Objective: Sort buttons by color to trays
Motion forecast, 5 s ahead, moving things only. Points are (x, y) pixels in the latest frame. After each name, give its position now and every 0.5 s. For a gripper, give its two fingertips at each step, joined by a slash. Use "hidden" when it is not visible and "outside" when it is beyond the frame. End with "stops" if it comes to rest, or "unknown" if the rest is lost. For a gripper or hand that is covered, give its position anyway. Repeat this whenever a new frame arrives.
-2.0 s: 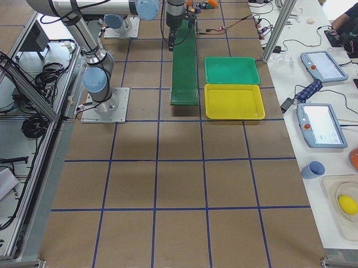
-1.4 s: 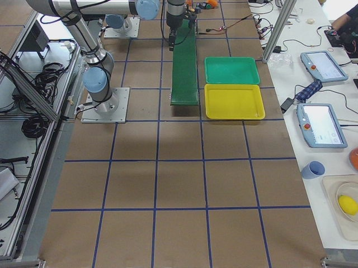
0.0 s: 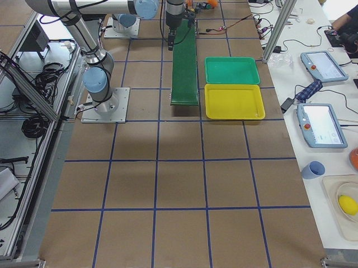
plain orange cylinder: (213, 3) (213, 3) (213, 3) (212, 3) (207, 3) (202, 2) hidden hidden hidden hidden hidden
robot's left gripper: outside outside/(213, 4) (213, 3)/(212, 7) (211, 4)/(211, 7) (207, 1)/(209, 3) (200, 1)/(200, 3) (194, 7)/(190, 7) (190, 13)/(184, 12) (186, 22)/(180, 22) (188, 24)/(179, 24) (193, 9)/(184, 11)

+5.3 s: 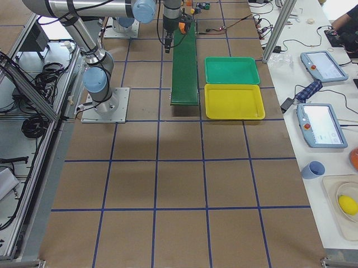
plain orange cylinder: (182, 27) (182, 28) (182, 30) (182, 32) (182, 34) (182, 35) (182, 37) (182, 38) (182, 40) (182, 41) (182, 43)
robot's left gripper: outside outside outside outside outside outside outside outside/(188, 0) outside/(188, 1) outside (186, 1)/(187, 3)

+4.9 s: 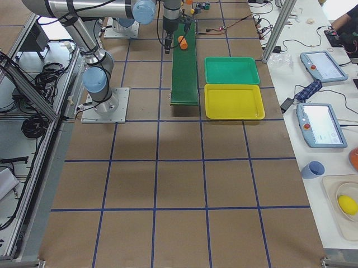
plain orange cylinder: (182, 42) (183, 44) (183, 46) (183, 48) (183, 49) (183, 51) (183, 52) (183, 54) (183, 56) (183, 58) (183, 59)
orange cylinder with white print: (189, 1) (186, 9) (184, 18) (184, 20) (185, 22) (185, 23) (185, 24) (185, 26) (185, 27) stops
robot's left gripper: outside (183, 9)/(183, 12) (182, 15)/(182, 18) (183, 17)/(183, 20) (188, 8)/(189, 13) outside outside outside outside/(201, 2) (196, 1)/(200, 5) (197, 4)/(198, 8)
robot's right gripper: (170, 42)/(167, 53) (170, 42)/(168, 53) (172, 42)/(169, 53) (166, 37)/(164, 48) (168, 34)/(166, 46) (170, 38)/(168, 50) (171, 35)/(169, 47) (171, 37)/(168, 49) stops

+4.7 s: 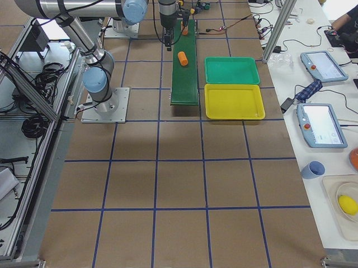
plain orange cylinder: (183, 59) (183, 60) (183, 62) (183, 64) (183, 66) (183, 68) (183, 69) (183, 71) (183, 73) (183, 75) (183, 77)
orange cylinder with white print: (185, 29) (185, 30) (185, 32) (185, 33) (185, 34) (185, 35) (185, 37) (185, 38) (185, 40) (185, 41) (185, 43)
green push button: (200, 6) (200, 6) (200, 6) (199, 4) (198, 1) (191, 9) (186, 18) (187, 23) (187, 26) (187, 28) (187, 29)
robot's left gripper: (196, 2)/(199, 6) (197, 4)/(197, 8) (198, 5)/(197, 9) (198, 7)/(197, 9) (195, 3)/(195, 5) (188, 7)/(188, 9) (183, 20)/(184, 22) (183, 25)/(184, 27) (186, 15)/(189, 20) outside/(201, 3) (203, 2)/(207, 6)

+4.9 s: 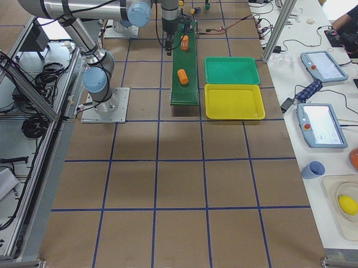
plain orange cylinder: (183, 76) (183, 79) (183, 81) (182, 83) (182, 85) (182, 87) (182, 89) (182, 91) (182, 93) (182, 96) (182, 99)
orange cylinder with white print: (185, 42) (185, 44) (185, 46) (185, 48) (185, 49) (185, 51) (185, 53) (185, 54) (185, 56) (185, 58) (185, 60)
green push button: (187, 29) (187, 30) (187, 32) (187, 33) (187, 34) (187, 36) (187, 37) (187, 39) (187, 41) (187, 42) (187, 44)
robot's left gripper: (202, 1)/(207, 5) (204, 5)/(208, 9) (204, 8)/(208, 12) (203, 8)/(208, 12) (203, 9)/(207, 13) (202, 10)/(207, 14) (200, 10)/(205, 14) (194, 12)/(199, 16) (195, 12)/(197, 14) (196, 7)/(197, 9) (197, 8)/(198, 10)

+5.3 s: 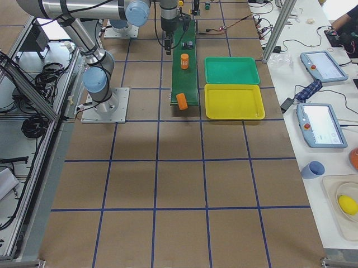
plain orange cylinder: (182, 101) (186, 110) (190, 118) (192, 122) stops
orange cylinder with white print: (185, 61) (185, 63) (185, 66) (185, 68) (185, 70) (185, 72) (185, 74) (185, 76) (185, 78) (185, 81) (185, 83)
green push button: (187, 45) (187, 47) (187, 49) (187, 51) (187, 53) (187, 54) (187, 56) (187, 58) (187, 60) (187, 62) (187, 64)
yellow push button: (195, 12) (193, 17) (191, 22) (189, 26) (187, 29) (186, 32) (186, 33) (186, 35) (186, 37) hidden hidden
robot's left gripper: (195, 14)/(195, 16) (193, 21)/(193, 23) (192, 25)/(192, 27) (189, 27)/(188, 29) (187, 27)/(187, 31) (192, 11)/(192, 16) outside outside outside (214, 0)/(209, 4) (210, 1)/(210, 4)
robot's right gripper: (171, 44)/(169, 54) (171, 44)/(169, 55) (171, 44)/(169, 55) (171, 44)/(169, 55) (172, 44)/(169, 55) (173, 43)/(170, 54) (173, 43)/(170, 54) (175, 44)/(172, 55) (180, 45)/(178, 56) (187, 47)/(185, 57) (190, 55)/(189, 65)

